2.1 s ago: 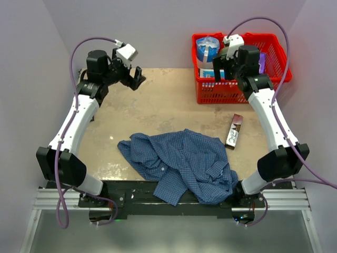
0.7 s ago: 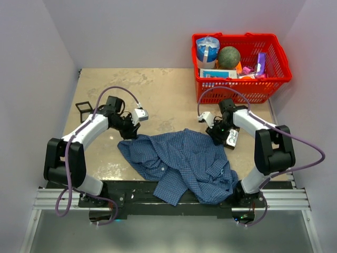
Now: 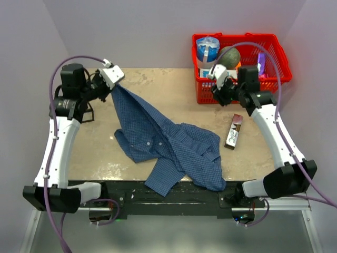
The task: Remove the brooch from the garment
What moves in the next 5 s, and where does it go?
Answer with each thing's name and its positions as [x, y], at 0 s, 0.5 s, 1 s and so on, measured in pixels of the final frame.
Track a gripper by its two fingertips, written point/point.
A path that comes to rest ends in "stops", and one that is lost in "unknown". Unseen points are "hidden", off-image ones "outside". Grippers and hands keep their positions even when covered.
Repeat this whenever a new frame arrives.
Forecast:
blue checked shirt: [168, 144] [177, 154] [177, 150] [189, 133] [204, 115] [201, 122] [199, 129] stops
robot's left gripper: [116, 84]/[116, 84] [112, 133]/[114, 147] [121, 125]/[127, 136] [120, 139]/[123, 152] [152, 135]/[154, 148] [165, 118]/[170, 128] [160, 128]/[165, 137] [152, 129]/[157, 138] [149, 129]/[154, 138] [152, 135]/[156, 145] [161, 137]/[164, 147]
robot's right gripper: [213, 98]/[217, 93] [210, 130]/[219, 121] [212, 135]/[213, 134] [211, 80]/[211, 80] [209, 73]/[209, 73] [220, 49]/[220, 49] [220, 134]/[221, 128] [224, 156]/[219, 149] [224, 151]/[219, 145] [217, 139]/[217, 139] [200, 96]/[200, 96]

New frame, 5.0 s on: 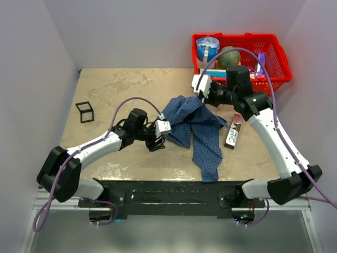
blue checked shirt: [197, 130] [195, 125] [194, 123] [192, 103] [180, 92] [177, 96] [173, 99] [172, 98] [154, 92] [152, 104] [165, 127]
round orange brooch: hidden hidden hidden hidden hidden [215, 120] [208, 117] [203, 111] hidden hidden [211, 145]
robot's left gripper: [163, 136]/[165, 147] [181, 139]/[181, 150] [186, 143]/[186, 143] [133, 67]/[133, 67] [64, 40]/[64, 40] [74, 78]/[74, 78] [107, 97]/[107, 97] [84, 58]/[84, 58] [4, 39]/[4, 39] outside [74, 53]/[74, 53]
robot's right gripper: [199, 96]/[199, 95] [189, 86]/[189, 86] [196, 79]/[196, 79] [221, 44]/[221, 44] [275, 6]/[275, 6] [250, 63]/[250, 63] [225, 93]/[225, 93] [235, 53]/[235, 53] [264, 44]/[264, 44] outside [238, 45]/[238, 45]

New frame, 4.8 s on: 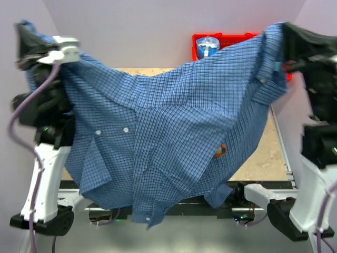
blue checked shirt: [165, 121] [165, 135] [164, 134] [161, 129] [156, 126] [154, 122] [157, 130] [161, 139] stops
round orange brooch: [220, 150] [198, 137] [192, 132] [188, 128] [182, 125] [182, 123] [186, 137] [188, 147] stops
robot's left gripper: [22, 22]/[22, 22] [98, 79]/[98, 79] [103, 65]/[103, 65] [94, 70]/[94, 70] [62, 59]/[62, 59] [50, 67]/[50, 67] [64, 68]/[64, 68] [99, 80]/[99, 80] [100, 75]/[112, 85] [139, 149]/[135, 159] [142, 171]/[135, 178]
robot's right gripper: [282, 19]/[282, 19] [214, 87]/[214, 87] [214, 85]/[214, 85] [218, 89]/[218, 89] [210, 86]/[210, 86] [225, 78]/[225, 78] [221, 71]/[221, 71] [215, 96]/[215, 96] [210, 85]/[224, 84] [201, 95]/[213, 89] [200, 96]/[212, 90]

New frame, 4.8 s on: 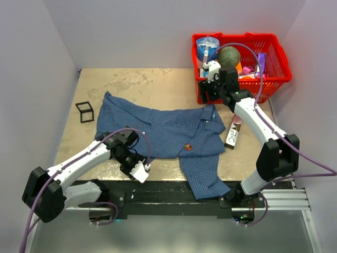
blue checked shirt: [163, 137] [163, 137] [163, 133] [164, 130] stops
robot's left gripper: [144, 167]/[137, 175] [140, 168]/[138, 171] [144, 139]/[144, 139] [142, 35]/[142, 35] [140, 47]/[145, 57] [122, 75]/[124, 79] [120, 138]/[120, 138] [101, 141]/[101, 141] [152, 114]/[154, 127] [178, 135]/[177, 144] [188, 141]/[187, 149]
robot's right gripper: [200, 96]/[212, 91] [200, 91]/[212, 86] [198, 89]/[210, 84] [200, 86]/[213, 81] [203, 87]/[216, 81] [203, 114]/[209, 107] [209, 126]/[211, 124] [211, 127]/[213, 125] [204, 114]/[212, 107] [203, 111]/[215, 106] [206, 105]/[218, 102]

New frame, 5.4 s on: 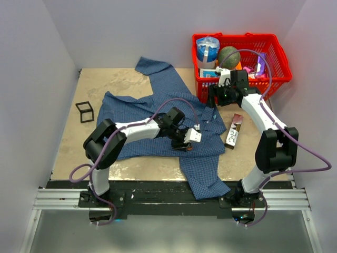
round orange brooch: [189, 148] [189, 145] [190, 142] [189, 143] [188, 145] [188, 148] [186, 150] [184, 145] [179, 132] hidden hidden
robot's left gripper: [188, 144]/[187, 151] [189, 141]/[189, 144] [191, 133]/[191, 133] [181, 141]/[182, 144] [160, 148]/[161, 150] [161, 146]/[162, 149] [159, 146]/[161, 148] [162, 141]/[163, 144] [167, 137]/[168, 139] [173, 130]/[176, 134] [176, 124]/[178, 128]
robot's right gripper: [207, 105]/[218, 102] [206, 105]/[218, 102] [203, 109]/[213, 106] [197, 117]/[205, 113] [186, 141]/[192, 137] [185, 148]/[191, 143] [187, 149]/[189, 147] [187, 146]/[187, 146] [179, 126]/[179, 126] [181, 120]/[182, 120] [179, 118]/[180, 118]

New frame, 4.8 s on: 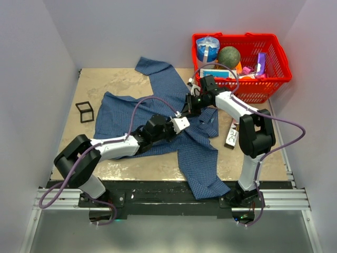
round orange brooch: hidden hidden [177, 118] hidden hidden [175, 123] [175, 126] [174, 127] stops
robot's left gripper: [178, 126]/[180, 130] [176, 121]/[177, 124] [177, 121]/[177, 123] [174, 123]/[174, 123] [174, 134]/[176, 135] [180, 114]/[186, 117] [176, 120]/[179, 121] [171, 124]/[174, 125] [165, 116]/[171, 118] [170, 121]/[175, 122] [171, 123]/[175, 123]
robot's right gripper: [180, 118]/[180, 118] [179, 118]/[179, 118] [179, 118]/[179, 118] [178, 117]/[182, 120] [188, 122]/[194, 121] [193, 119]/[200, 117] [193, 121]/[200, 118] [187, 125]/[194, 122] [181, 132]/[185, 129] [180, 128]/[180, 128] [178, 130]/[178, 130]

